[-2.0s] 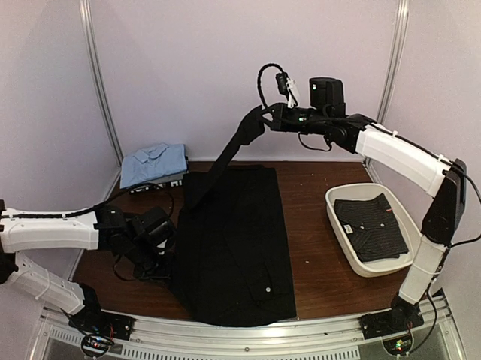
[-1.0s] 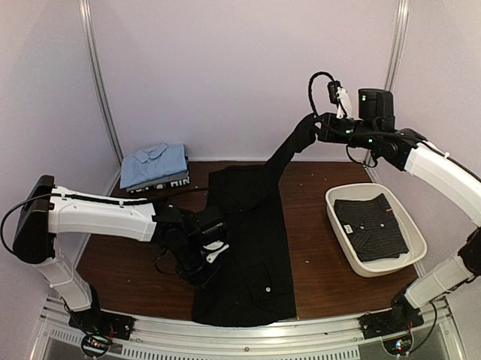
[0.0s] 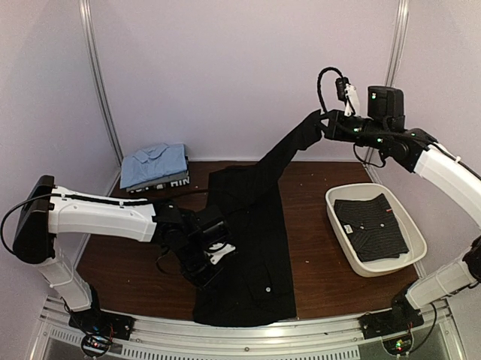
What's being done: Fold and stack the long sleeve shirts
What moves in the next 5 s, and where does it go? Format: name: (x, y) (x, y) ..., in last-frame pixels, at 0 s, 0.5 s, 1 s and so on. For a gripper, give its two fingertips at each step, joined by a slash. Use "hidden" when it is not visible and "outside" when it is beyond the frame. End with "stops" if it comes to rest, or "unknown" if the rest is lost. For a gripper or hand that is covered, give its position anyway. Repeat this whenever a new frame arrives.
black long sleeve shirt: (250, 236) (251, 237) (252, 238) (251, 240) (251, 238) (250, 238) (248, 246) (247, 248) stops
robot's left gripper: (218, 294)/(219, 294) (221, 297)/(224, 298) (224, 267)/(237, 273) (209, 217)/(218, 216) (219, 211)/(224, 210) (222, 213)/(226, 212) (223, 214)/(227, 213) (233, 201)/(236, 199) (239, 208)/(242, 207) (242, 203)/(247, 200) (237, 206)/(242, 203)
robot's right gripper: (315, 120)/(316, 120) (320, 125)/(320, 125) (321, 132)/(321, 132) (317, 142)/(317, 142) (318, 117)/(318, 117) (311, 119)/(312, 119) (276, 154)/(276, 153) (259, 162)/(260, 162) (243, 147)/(244, 146) (241, 164)/(242, 164) (234, 196)/(235, 196)

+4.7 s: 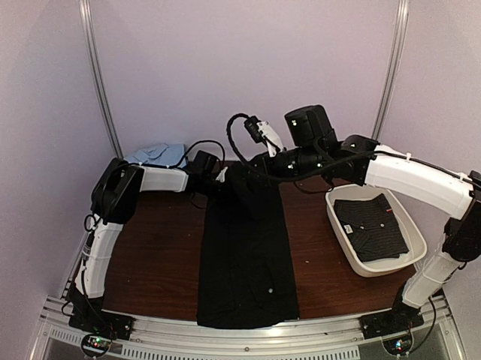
robot's left gripper: (243, 202)/(247, 199) (227, 204)/(232, 201) (210, 208)/(216, 206) (201, 205)/(208, 203) (199, 208)/(205, 206) (199, 209)/(205, 207) (199, 207)/(206, 205) (213, 217)/(220, 216) (207, 218)/(214, 216) (205, 211)/(211, 209) (205, 212)/(211, 210)
robot's right gripper: (240, 174)/(241, 173) (228, 226)/(229, 225) (217, 254)/(218, 254) (213, 269)/(214, 268) (216, 282)/(217, 281) (213, 289)/(220, 281) (224, 204)/(239, 203) (223, 194)/(235, 198) (226, 180)/(236, 187) (230, 175)/(239, 183) (233, 175)/(243, 183)

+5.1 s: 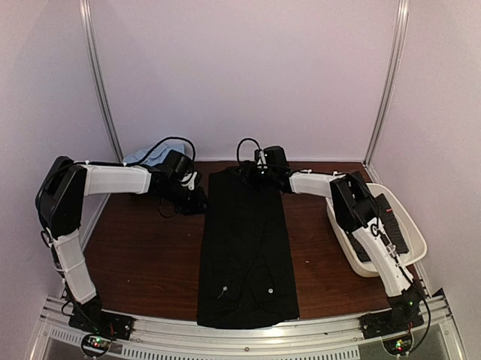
black long sleeve shirt: (247, 251) (247, 251) (247, 251) (247, 250) (247, 250) (247, 250) (247, 250) (247, 250) (247, 249) (243, 247) (235, 245)
robot's left gripper: (205, 211)/(211, 210) (204, 208)/(210, 207) (203, 210)/(209, 208) (202, 210)/(208, 208) (202, 209)/(208, 207) (204, 211)/(210, 209) (197, 230)/(203, 229) (198, 233)/(205, 231) (204, 228)/(209, 227) (207, 223)/(208, 223) (198, 219)/(199, 219)
robot's right gripper: (234, 171)/(244, 179) (223, 158)/(233, 168) (223, 174)/(233, 186) (228, 170)/(239, 183) (232, 174)/(245, 189) (241, 198)/(254, 212) (250, 190)/(267, 201) (277, 216)/(299, 223) (278, 230)/(300, 232) (277, 235)/(299, 237) (270, 248)/(292, 246)

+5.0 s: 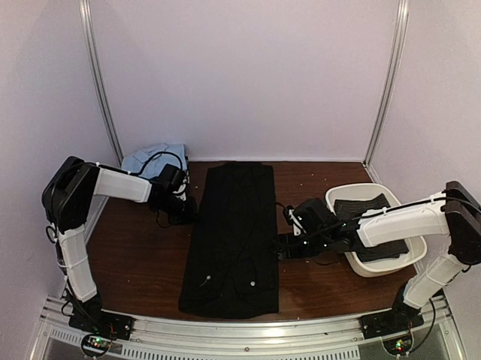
robot's left gripper: (196, 220)/(199, 219) (177, 243)/(185, 240) (177, 277)/(185, 275) (185, 288)/(192, 287) (194, 294)/(200, 293) (182, 288)/(192, 287) (184, 282)/(194, 281) (187, 285)/(194, 284) (193, 288)/(194, 288) (196, 280)/(196, 280) (196, 267)/(197, 267)
robot's right gripper: (268, 251)/(290, 249) (274, 280)/(289, 279) (274, 285)/(285, 286) (272, 288)/(279, 290) (283, 288)/(284, 289) (279, 287)/(289, 289) (275, 284)/(284, 287) (274, 285)/(281, 287) (276, 287)/(279, 287) (273, 280)/(273, 280) (271, 262)/(271, 262)

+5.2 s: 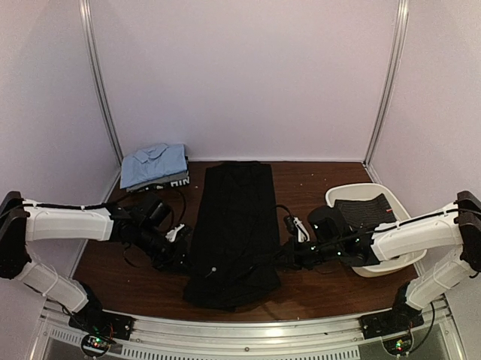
black long sleeve shirt: (235, 237) (235, 232) (236, 214) (236, 212) stops
robot's left gripper: (195, 271)/(196, 271) (196, 262)/(196, 262) (197, 232)/(197, 232) (201, 222)/(202, 221) (206, 219)/(207, 219) (200, 220)/(209, 213) (191, 213)/(203, 207) (186, 240)/(198, 236) (193, 242)/(203, 238) (199, 238)/(200, 237) (204, 229)/(204, 229)
robot's right gripper: (269, 260)/(269, 260) (271, 247)/(271, 247) (270, 217)/(270, 217) (269, 220)/(269, 220) (263, 215)/(263, 215) (265, 213)/(275, 218) (262, 220)/(276, 222) (265, 231)/(276, 232) (264, 237)/(274, 238) (265, 237)/(275, 238) (264, 234)/(265, 234)

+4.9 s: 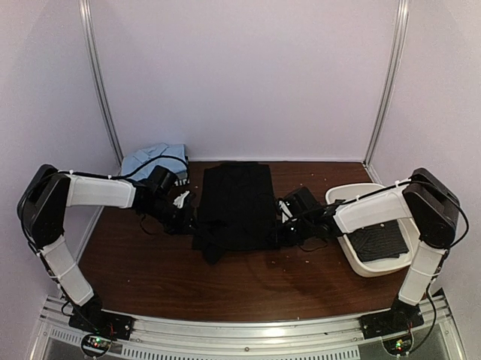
robot's left gripper: (202, 232)/(202, 232) (207, 212)/(207, 211) (204, 205)/(214, 197) (195, 196)/(208, 187) (181, 218)/(193, 212) (187, 227)/(199, 222) (196, 232)/(205, 227) (206, 222)/(206, 221) (224, 193)/(224, 193) (220, 191)/(231, 185) (209, 188)/(214, 185)
robot's right gripper: (266, 240)/(269, 240) (264, 214)/(264, 214) (258, 190)/(268, 193) (247, 201)/(256, 201) (216, 213)/(220, 212) (220, 203)/(227, 204) (221, 196)/(229, 197) (229, 180)/(238, 181) (247, 185)/(258, 186) (248, 192)/(259, 193) (225, 204)/(232, 203)

